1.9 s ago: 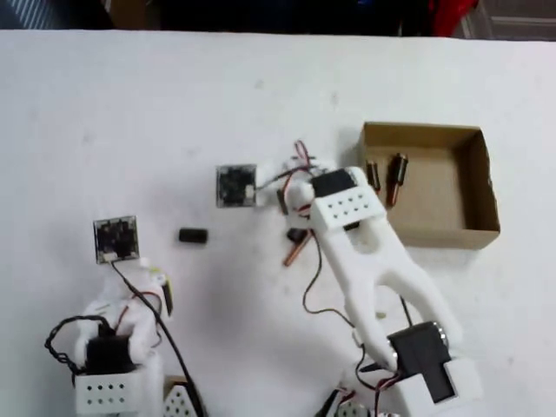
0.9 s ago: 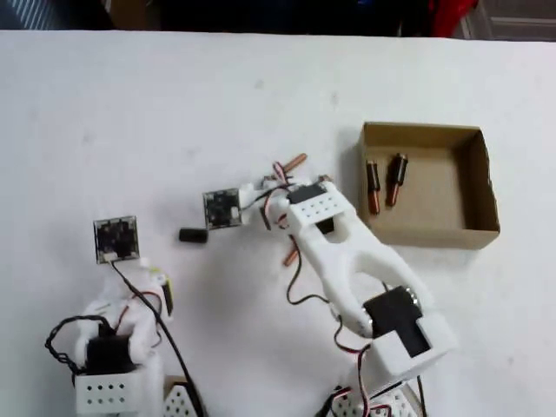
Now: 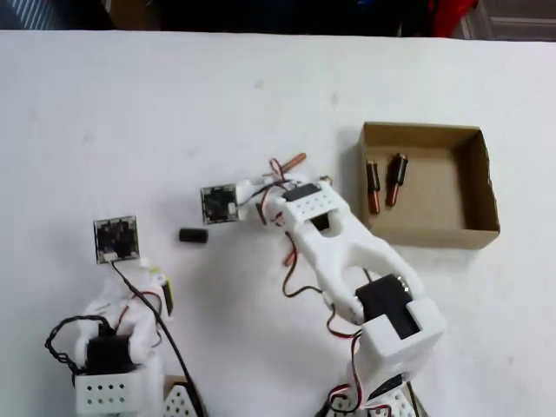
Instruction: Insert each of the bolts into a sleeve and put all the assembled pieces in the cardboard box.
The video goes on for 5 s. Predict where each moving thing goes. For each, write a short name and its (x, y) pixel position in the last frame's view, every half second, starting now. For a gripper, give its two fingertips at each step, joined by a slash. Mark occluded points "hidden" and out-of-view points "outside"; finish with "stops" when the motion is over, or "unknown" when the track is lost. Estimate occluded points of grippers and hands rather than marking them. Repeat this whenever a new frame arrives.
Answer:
black sleeve: hidden hidden hidden hidden hidden hidden hidden hidden hidden (278, 218) (304, 223)
right gripper: (279, 215)/(298, 209) (278, 212)/(296, 208) (267, 209)/(288, 208) (265, 223)/(285, 214) (267, 231)/(286, 218) (270, 233)/(285, 221) (271, 232)/(284, 222) (266, 224)/(278, 213) (266, 223)/(279, 212) (271, 225)/(286, 214) (291, 227)/(310, 216)

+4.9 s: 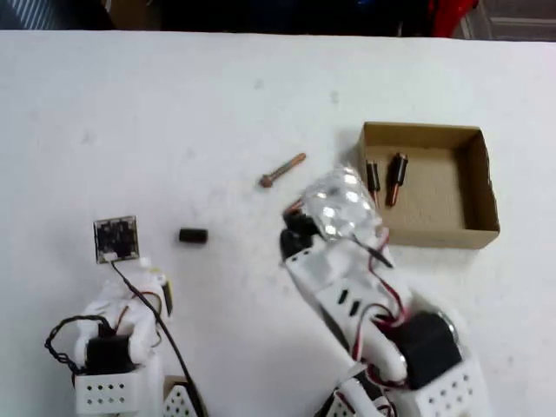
black sleeve: (301, 225) (317, 216) (327, 215) (327, 213) (328, 210) (331, 209) (375, 195) (396, 194) (407, 197) (419, 201) (419, 201)
left gripper: (146, 276)/(156, 275) (135, 273)/(145, 273) (126, 266)/(135, 268) (120, 257)/(129, 260) (124, 251)/(131, 255) (136, 239)/(144, 245) (181, 211)/(189, 218) (224, 195)/(234, 205) (266, 183)/(278, 196) (308, 171)/(322, 188) (309, 177)/(324, 195)
right gripper: (288, 230)/(307, 218) (304, 217)/(325, 209) (313, 214)/(336, 208) (313, 211)/(337, 206) (314, 207)/(338, 203) (317, 206)/(340, 202) (362, 190)/(386, 190) (383, 188)/(406, 190) (395, 191)/(418, 193) (407, 194)/(430, 197) (407, 194)/(430, 198)

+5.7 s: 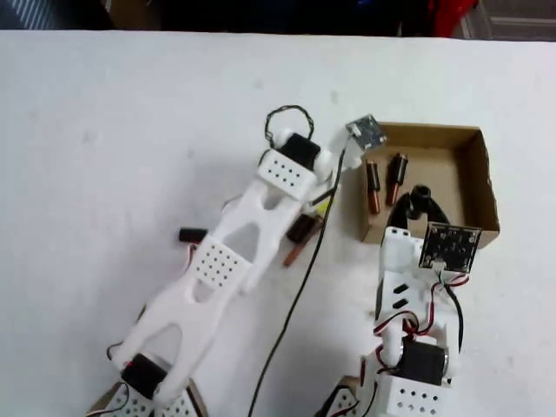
black sleeve: (419, 202) (419, 202) (419, 202) (389, 202) (376, 202) (344, 203) (312, 205) (296, 208) (293, 208) hidden hidden
copper bolt: hidden hidden hidden hidden hidden hidden (256, 162) (243, 172) (259, 163) (269, 165) (267, 178)
left gripper: (311, 185)/(328, 204) (313, 185)/(325, 197) (308, 180)/(318, 189) (306, 157)/(315, 166) (300, 127)/(310, 136) (279, 139)/(292, 148) (259, 151)/(273, 161) (238, 162)/(253, 172) (254, 152)/(270, 161) (260, 152)/(277, 161) (255, 168)/(274, 175)
right gripper: (407, 195)/(430, 198) (407, 195)/(430, 199) (407, 195)/(430, 199) (377, 196)/(400, 197) (364, 196)/(387, 196) (332, 199)/(354, 196) (299, 203)/(321, 196) (282, 206)/(304, 198) (278, 206)/(301, 198) (263, 209)/(284, 200) (259, 209)/(280, 201)

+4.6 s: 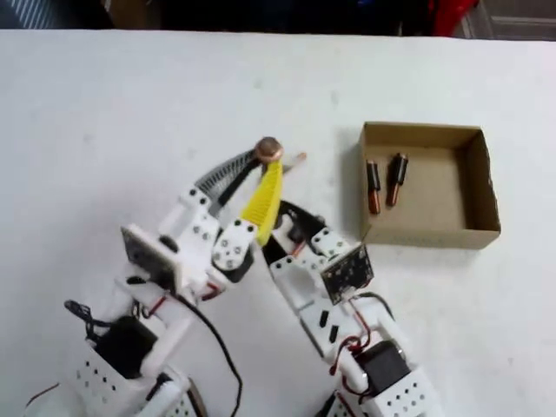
copper bolt: (270, 166) (263, 176) (246, 169) (247, 171) (248, 175) (251, 177) (257, 183) (256, 182) (251, 179) (248, 177) (256, 184)
left gripper: (260, 152)/(278, 162) (250, 165)/(269, 172) (230, 154)/(249, 157) (231, 156)/(251, 159) (233, 160)/(253, 162) (235, 162)/(255, 165) (242, 168)/(262, 172) (241, 167)/(262, 170) (236, 164)/(257, 167) (232, 162)/(253, 165) (242, 170)/(262, 174)
right gripper: (259, 209)/(280, 201) (259, 210)/(280, 201) (259, 211)/(280, 201) (258, 212)/(279, 201) (252, 218)/(273, 204) stops

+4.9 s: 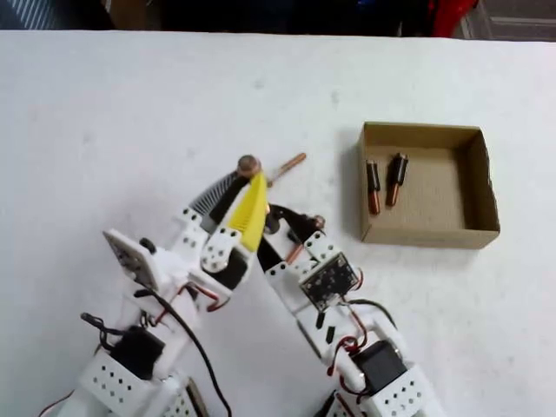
black sleeve: (269, 219) (270, 219) (271, 220) (272, 219) (274, 219) (274, 219) (274, 220) (284, 217) (300, 211) (317, 206) (345, 194)
copper bolt: (255, 183) (260, 190) (266, 204) (268, 207) (270, 210) (272, 213) (273, 216) (284, 215) (300, 211) (317, 207) (345, 195)
left gripper: (242, 169)/(261, 173) (246, 177)/(264, 181) (251, 190)/(271, 195) (252, 191)/(277, 197) (252, 192)/(283, 199) (252, 191)/(292, 205) (252, 189)/(300, 211) (231, 190)/(273, 210) (196, 191)/(223, 204) (161, 193)/(172, 199) (150, 216)/(156, 217)
right gripper: (255, 219)/(275, 206) (256, 219)/(276, 206) (256, 219)/(277, 207) (258, 218)/(278, 206) (259, 218)/(279, 206) (259, 218)/(279, 206) (259, 218)/(279, 206) (269, 215)/(290, 203) (287, 209)/(308, 199) (304, 203)/(326, 195) (333, 191)/(355, 185)

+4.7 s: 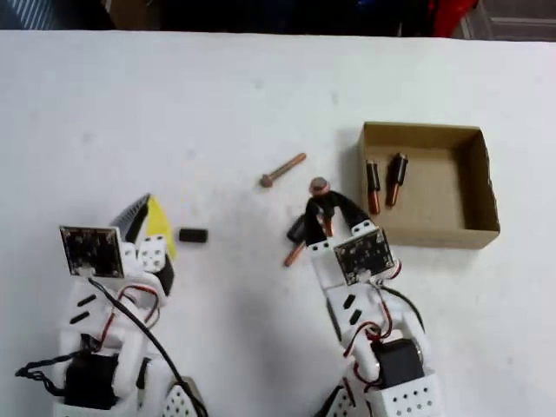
black sleeve: (323, 204) (360, 188) (396, 171) hidden hidden hidden hidden hidden hidden (407, 175) (407, 175)
copper bolt: (323, 205) (360, 188) (396, 171) (420, 157) (426, 164) (420, 183) (407, 183) (407, 183) hidden (407, 183) (407, 183)
assembled bolt and sleeve: (397, 179) hidden hidden (396, 179) (396, 179) (394, 179) (382, 177) (385, 177) hidden (386, 177) (386, 177)
left gripper: (147, 194)/(152, 196) (152, 230)/(159, 231) (156, 267)/(166, 266) (163, 276)/(172, 277) (165, 280)/(175, 281) (165, 280)/(175, 281) (165, 280)/(175, 281) (165, 280)/(175, 281) (154, 280)/(164, 281) (133, 281)/(143, 280) (121, 281)/(132, 279)
right gripper: (311, 201)/(333, 194) (347, 184)/(370, 180) (384, 168)/(407, 166) (411, 154)/(430, 154) (418, 159)/(435, 159) (412, 175)/(429, 177) (393, 175)/(418, 175) (371, 158)/(397, 154) (317, 163)/(341, 154) (267, 188)/(289, 173) (236, 210)/(254, 193)

